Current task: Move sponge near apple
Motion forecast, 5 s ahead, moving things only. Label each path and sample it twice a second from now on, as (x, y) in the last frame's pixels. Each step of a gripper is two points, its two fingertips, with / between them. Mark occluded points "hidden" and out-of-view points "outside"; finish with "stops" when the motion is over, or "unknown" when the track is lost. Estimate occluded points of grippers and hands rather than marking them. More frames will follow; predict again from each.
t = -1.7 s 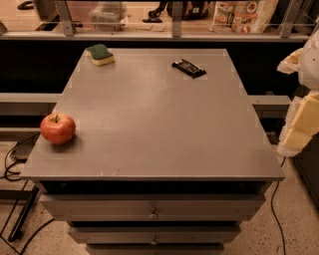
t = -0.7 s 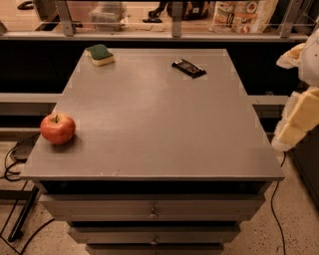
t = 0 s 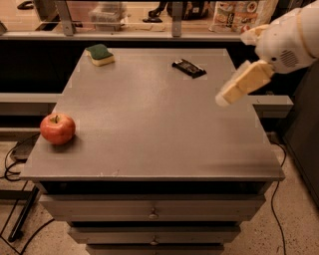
robot gripper: (220, 101)/(243, 38) (205, 97)/(230, 39) (190, 92)/(217, 40) (174, 89)/(202, 42) (155, 88)/(184, 44) (140, 86)/(169, 46) (130, 83)/(159, 47) (121, 82)/(149, 49) (108, 78)/(136, 50) (98, 75)/(123, 49) (91, 74)/(114, 49)

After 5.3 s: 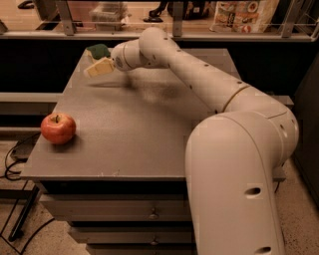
green and yellow sponge: (100, 55) (100, 55) (100, 55) (100, 55) (99, 54) (93, 50) (87, 42) (89, 35) (86, 41) (86, 46) (89, 60)
robot gripper: (86, 73)/(109, 50) (83, 70)/(106, 49) (82, 66)/(104, 48) (84, 63)/(102, 48) (90, 61)/(101, 51) (87, 56)/(97, 46) (84, 51)/(95, 39) (89, 46)/(99, 33) (86, 52)/(96, 38) (87, 56)/(97, 42) (91, 70)/(100, 55)

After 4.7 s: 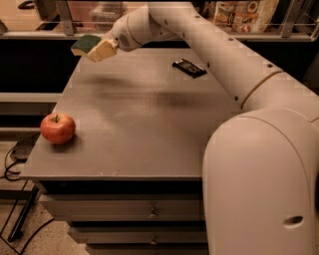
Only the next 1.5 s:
green and yellow sponge: (88, 47) (90, 66) (91, 85) (91, 105)
robot gripper: (90, 58)/(99, 43) (92, 76)/(101, 61) (93, 95)/(103, 80) (94, 115)/(103, 98)

